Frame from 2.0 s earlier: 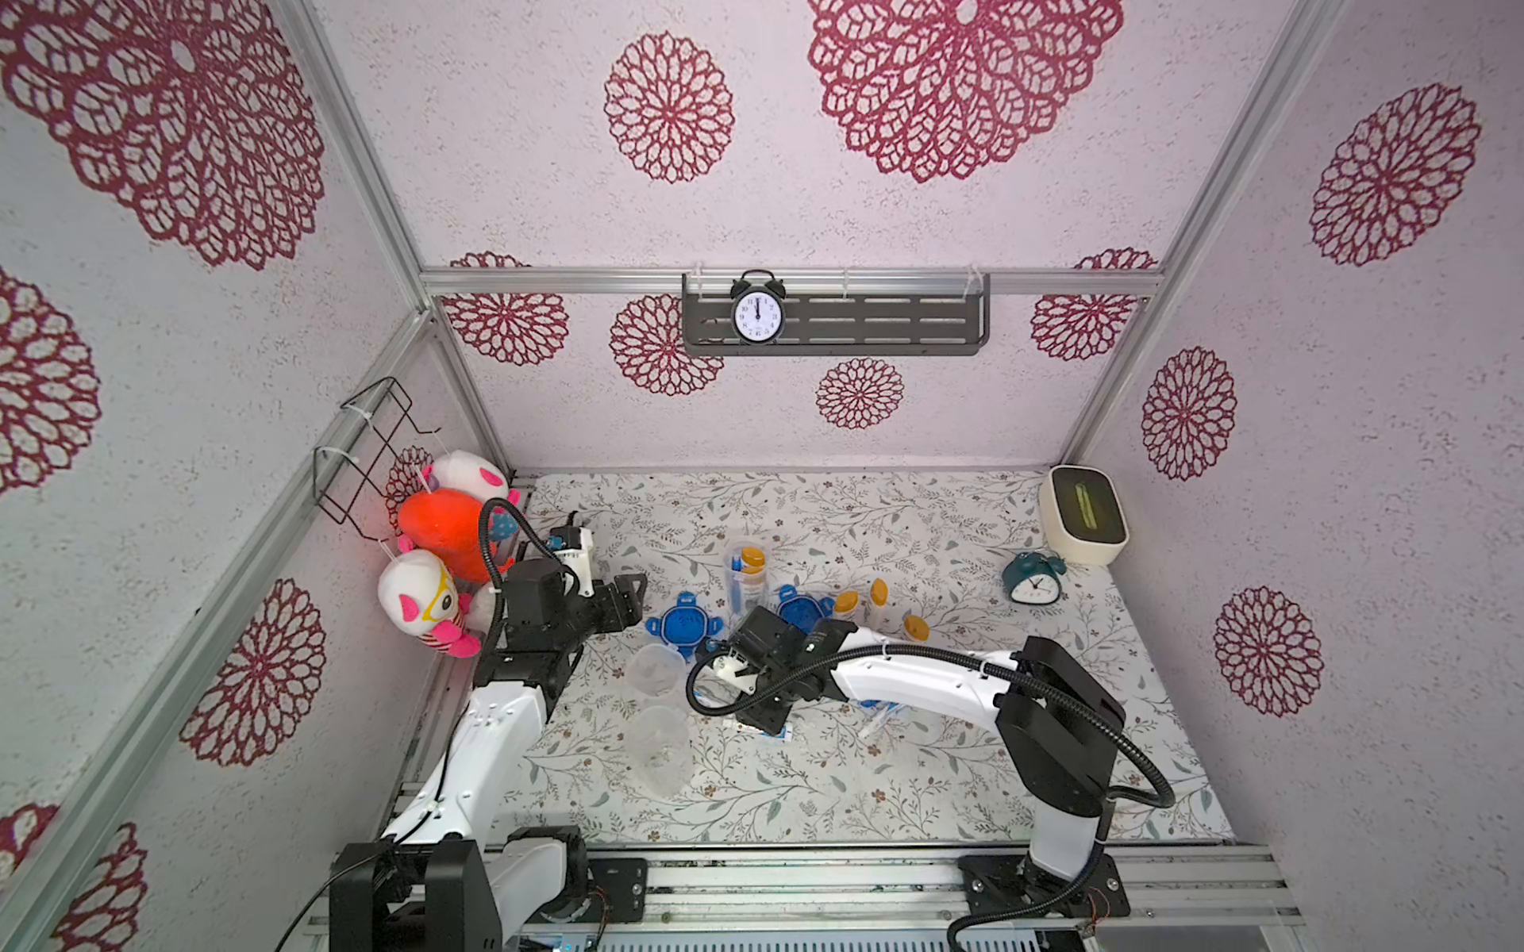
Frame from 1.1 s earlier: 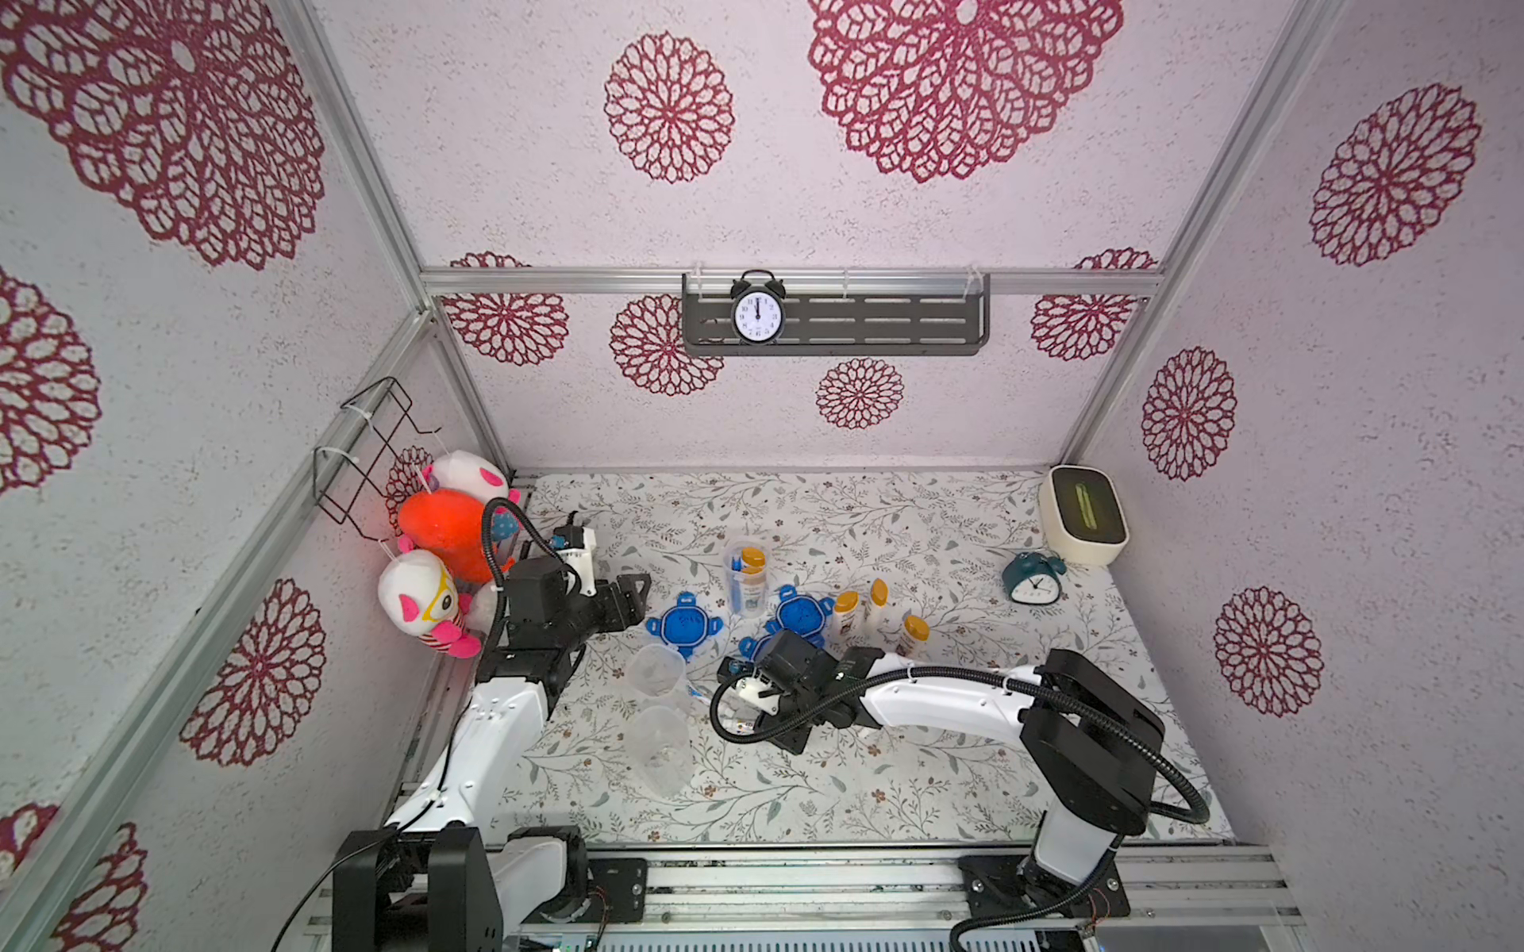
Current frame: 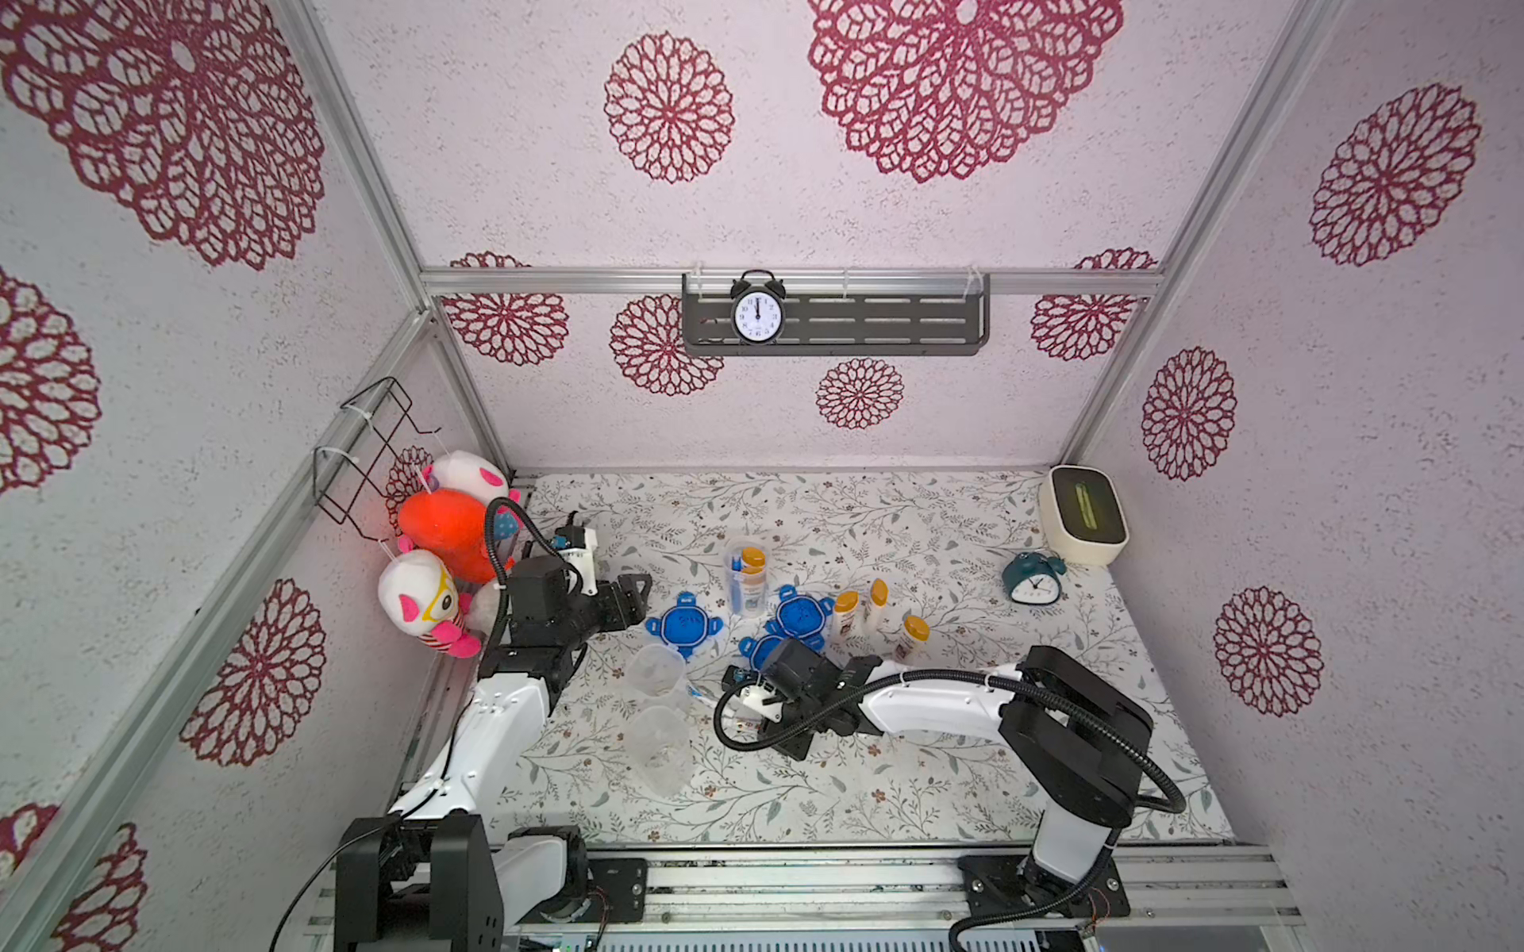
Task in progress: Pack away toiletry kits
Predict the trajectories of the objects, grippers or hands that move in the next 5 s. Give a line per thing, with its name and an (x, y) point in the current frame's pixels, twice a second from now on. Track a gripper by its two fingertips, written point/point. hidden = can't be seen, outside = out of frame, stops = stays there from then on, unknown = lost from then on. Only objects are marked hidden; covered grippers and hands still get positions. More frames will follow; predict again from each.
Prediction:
small toothpaste tube: hidden hidden hidden hidden (724, 524) (724, 524) (728, 516) (731, 526) (734, 541) (736, 552) (739, 566)
robot's left gripper: (608, 585)/(648, 579) (607, 585)/(648, 579) (606, 555)/(647, 550) (657, 508)/(687, 509) (705, 508)/(719, 501) (714, 500)/(719, 498) (715, 479)/(722, 479) (735, 494)/(742, 496) (741, 509)/(750, 511) (729, 510)/(739, 511) (719, 506)/(754, 512)
robot's right gripper: (762, 740)/(771, 720) (767, 738)/(771, 726) (769, 658)/(775, 649) (735, 568)/(741, 561) (724, 537)/(731, 530) (721, 540)/(728, 533) (750, 552)/(788, 524) (815, 519)/(860, 506) (819, 527)/(865, 515) (821, 526)/(867, 514) (824, 541)/(870, 528)

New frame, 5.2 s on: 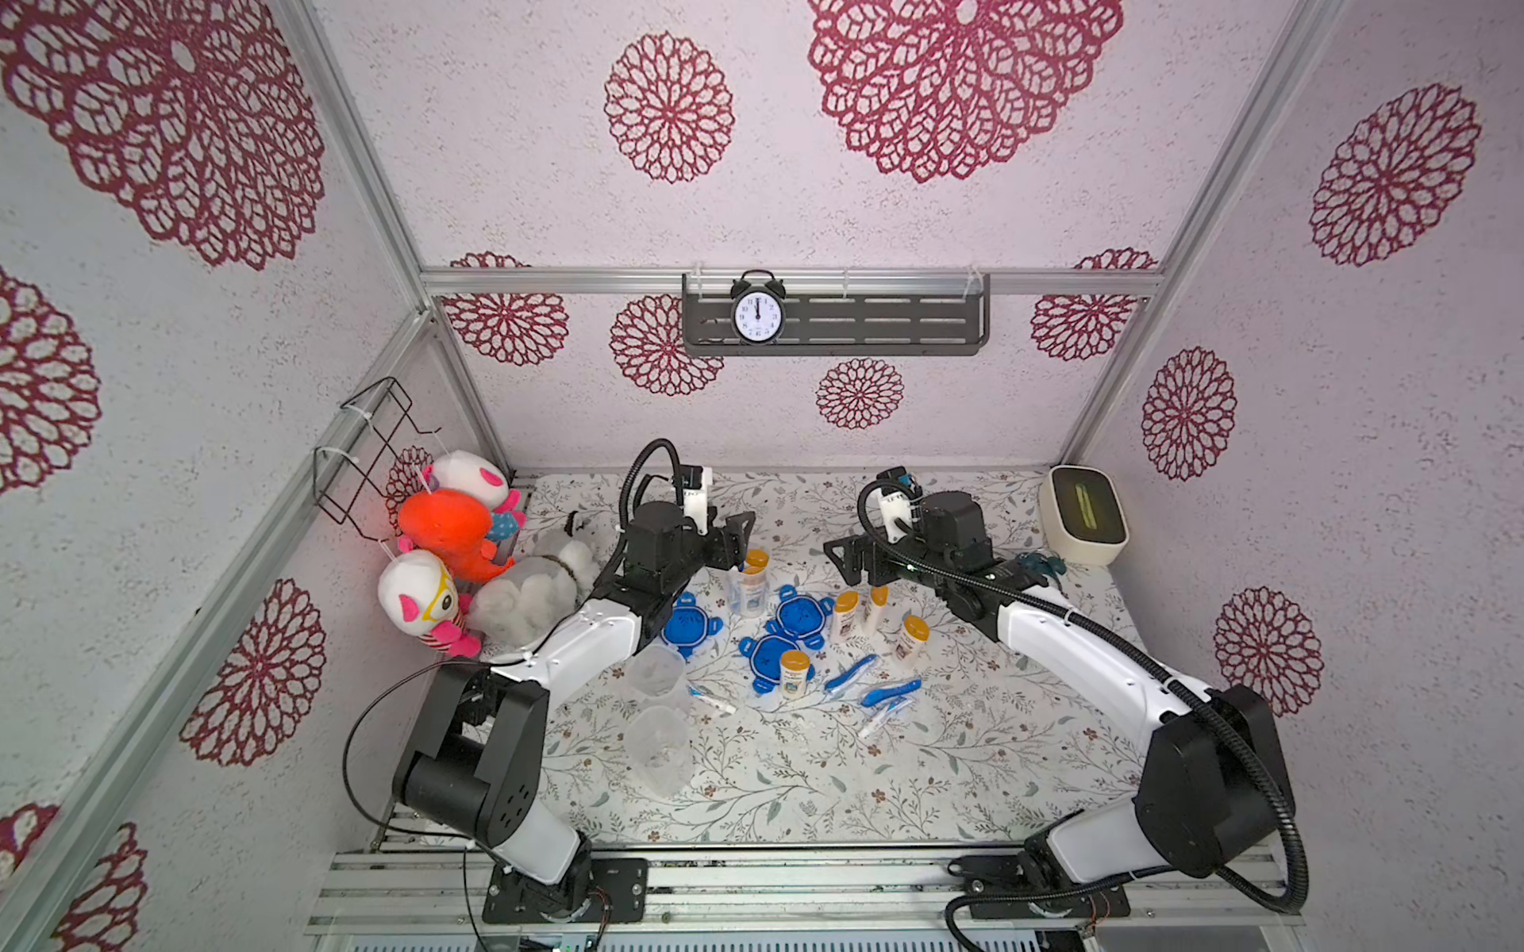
robot's left gripper: (713, 508)/(750, 514) (645, 535)/(680, 529) (616, 596)/(656, 580) (637, 608)/(673, 591) (645, 612)/(677, 599) (647, 608)/(678, 594) (648, 607)/(679, 593) (645, 600)/(677, 587) (652, 565)/(685, 559) stops
robot's right gripper: (827, 547)/(874, 533) (850, 556)/(889, 548) (853, 560)/(885, 557) (848, 554)/(875, 554) (772, 586)/(797, 588) (723, 611)/(751, 614) (710, 619)/(735, 619) (708, 618)/(737, 613) (787, 616)/(822, 614) (795, 665)/(824, 636) (788, 678)/(802, 652)

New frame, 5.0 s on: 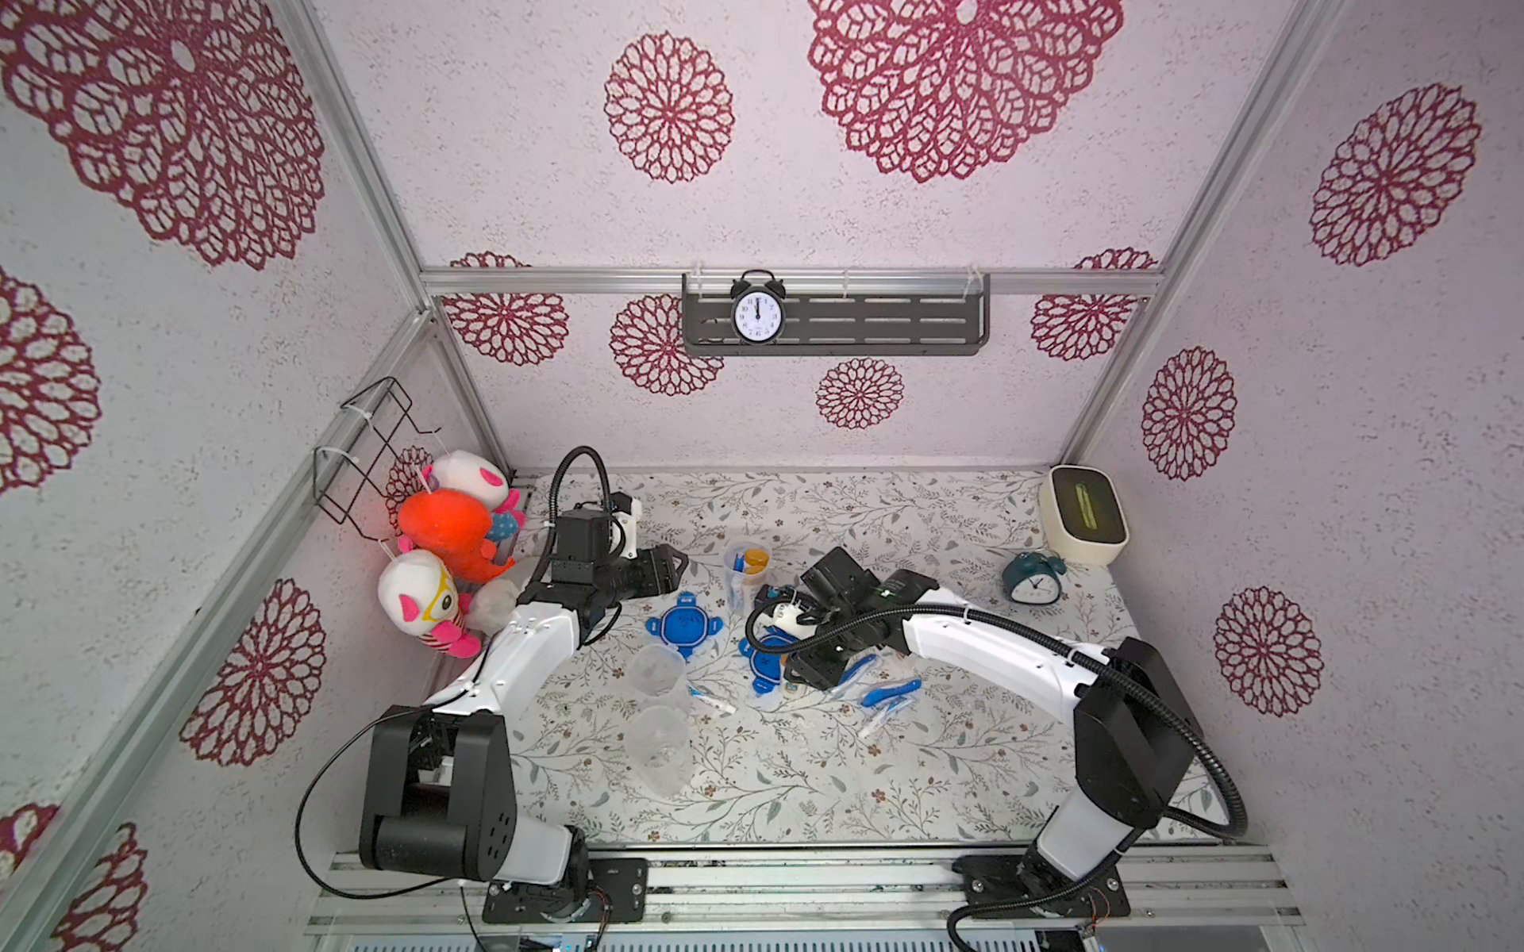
white bottle with orange cap: (795, 671) (800, 650) (887, 559) (911, 546) stops
robot's left gripper: (652, 565)/(686, 560) (651, 569)/(685, 564) (652, 572)/(687, 568) (651, 574)/(686, 570) (650, 573)/(685, 569) (654, 568)/(689, 565) (682, 567)/(717, 569) (691, 582)/(724, 580) stops
robot's right gripper: (788, 678)/(802, 652) (801, 635)/(809, 623) (896, 514)/(910, 511) (906, 529)/(922, 527) (903, 534)/(936, 533) (894, 539)/(922, 545) (816, 638)/(838, 646) (799, 646)/(818, 652) stops

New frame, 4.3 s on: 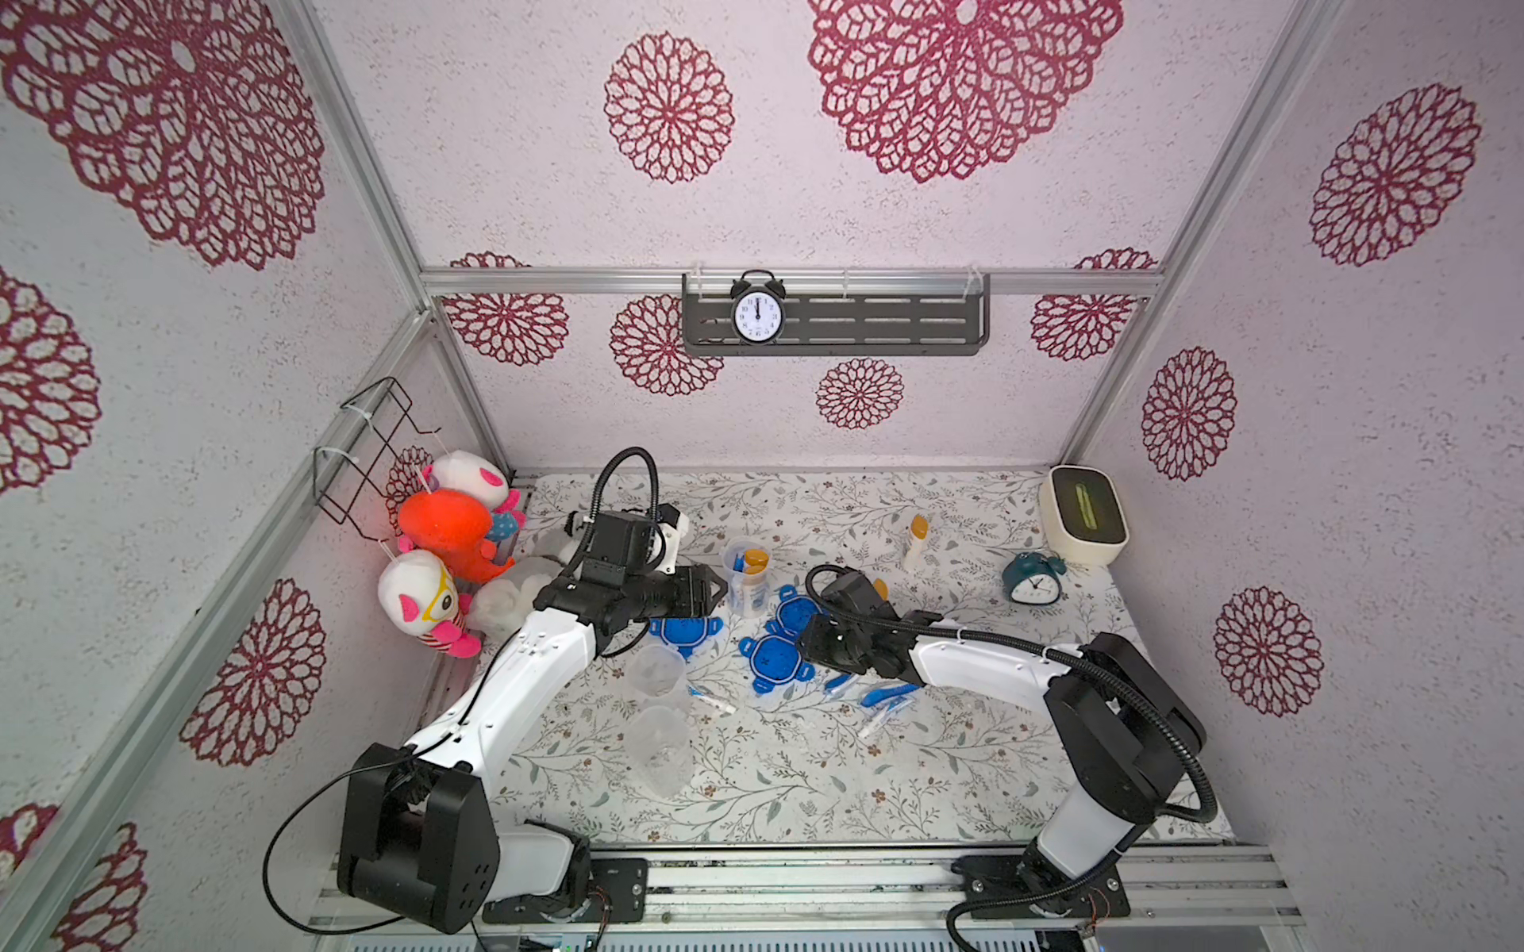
robot's right gripper: (797, 642)/(816, 649) (805, 649)/(824, 654) (798, 638)/(823, 642) (800, 668)/(831, 668) (800, 670)/(824, 667) (794, 674)/(817, 674) (797, 670)/(811, 672) (801, 671)/(807, 672) (802, 680)/(815, 679) (762, 651)/(791, 649) (754, 664)/(776, 661)

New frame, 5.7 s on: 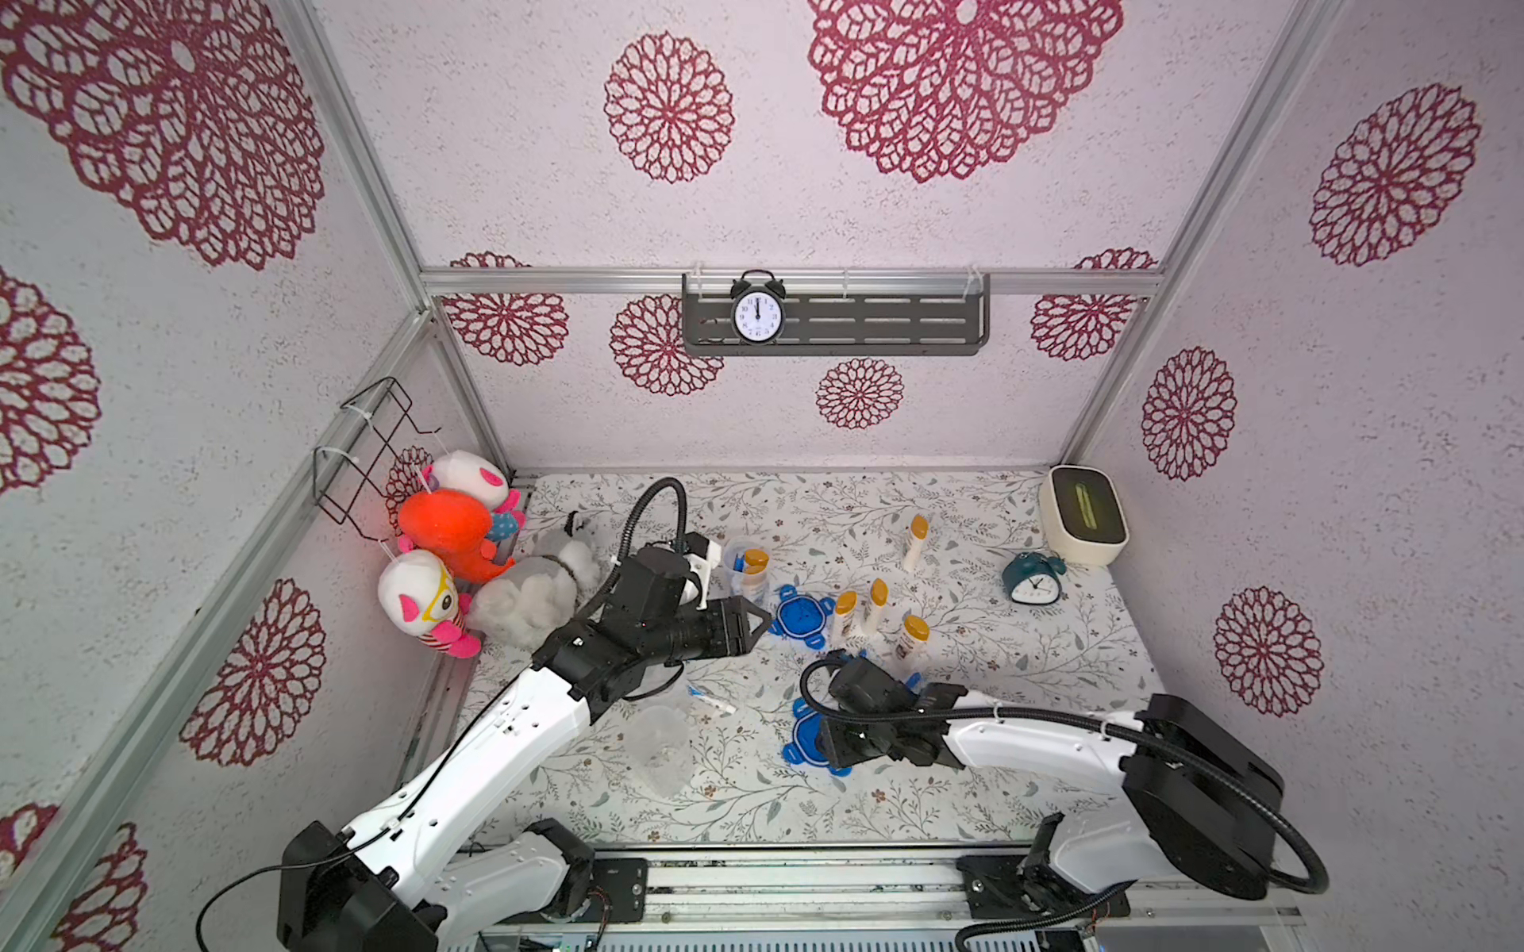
blue clip lid: (819, 735) (820, 737) (821, 739) (822, 740) (824, 740) (824, 740) (824, 621) (793, 521) (769, 493) (759, 481) (755, 468)
robot's left gripper: (739, 625)/(771, 621) (788, 689)/(819, 679) (808, 702)/(825, 697) (816, 722)/(822, 721) (817, 742)/(820, 741) (824, 745)/(826, 745) (783, 580)/(818, 589) (693, 511)/(740, 554) (700, 462)/(736, 505) (721, 450)/(742, 488) (735, 462)/(740, 471)
robot's right gripper: (817, 745)/(840, 739) (850, 738)/(876, 743) (870, 756)/(891, 767) (863, 752)/(879, 762) (856, 742)/(867, 750) (852, 748)/(853, 749) (855, 631)/(857, 631) (827, 524)/(829, 521) (803, 485)/(804, 482) (794, 467)/(795, 464) (789, 466)/(791, 457)

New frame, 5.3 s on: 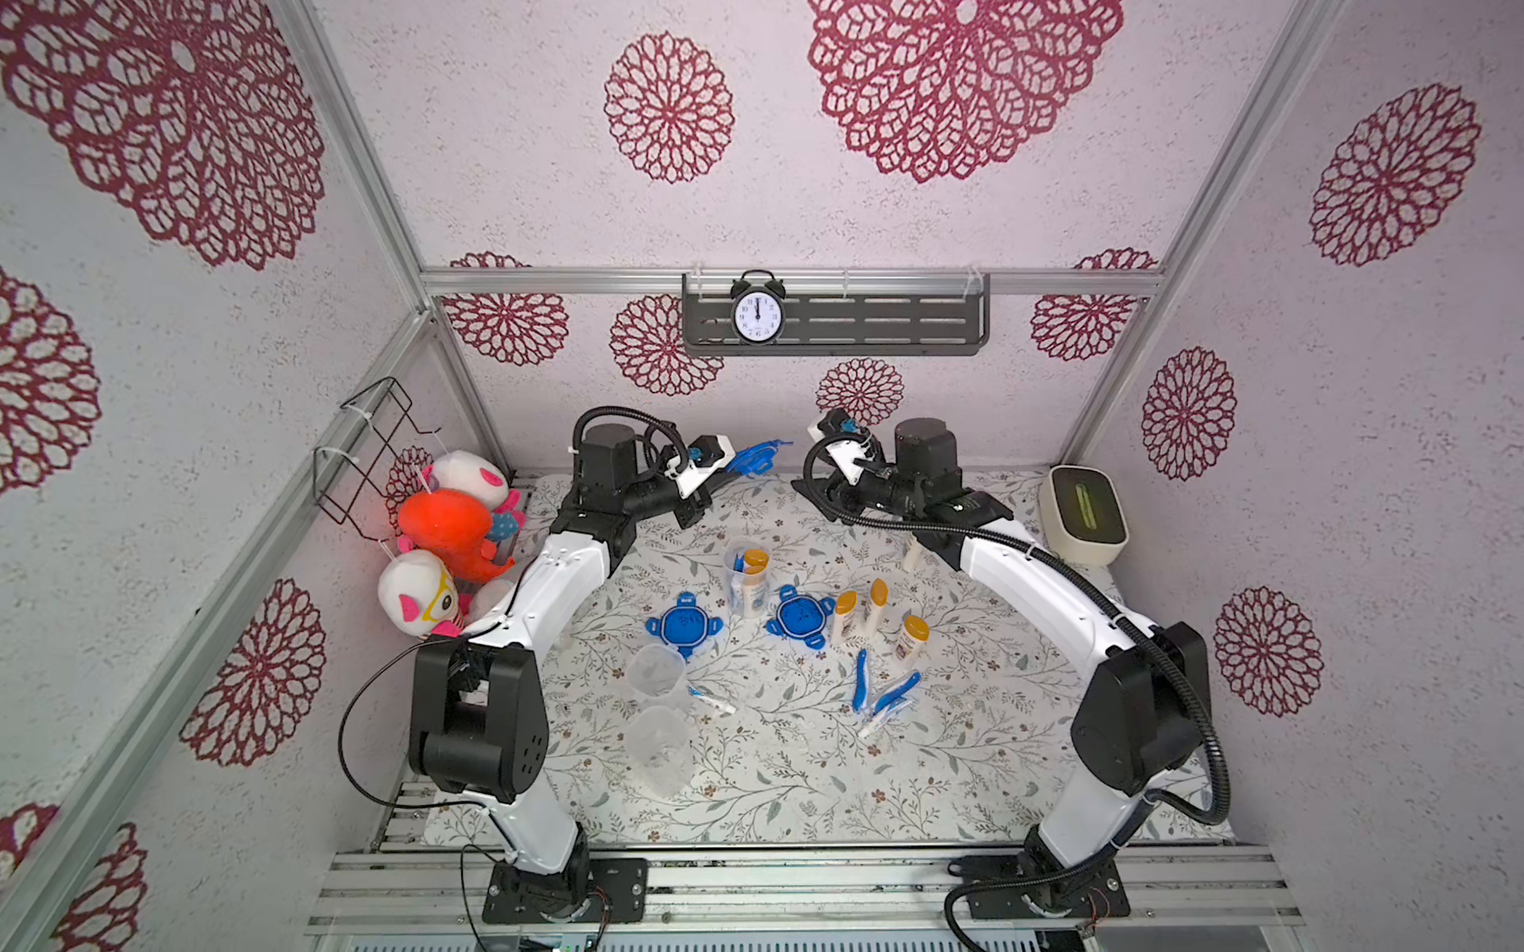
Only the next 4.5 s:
blue clip lid: (753, 459) (755, 497) (753, 497) (759, 504) (762, 524) (752, 540) (748, 545) stops
robot's left gripper: (733, 467)/(736, 473) (733, 497)/(734, 502) (734, 491)/(734, 495) (739, 488)/(740, 499) (657, 482)/(688, 515) (611, 445)/(677, 458) (650, 501)/(712, 506) (678, 497)/(732, 496) (693, 509)/(744, 508) (705, 513)/(743, 513)
robot's right gripper: (795, 482)/(818, 454) (805, 475)/(817, 494) (779, 485)/(782, 507) (776, 492)/(777, 496) (795, 522)/(795, 527) (782, 532)/(783, 535) (770, 537)/(771, 540) stops

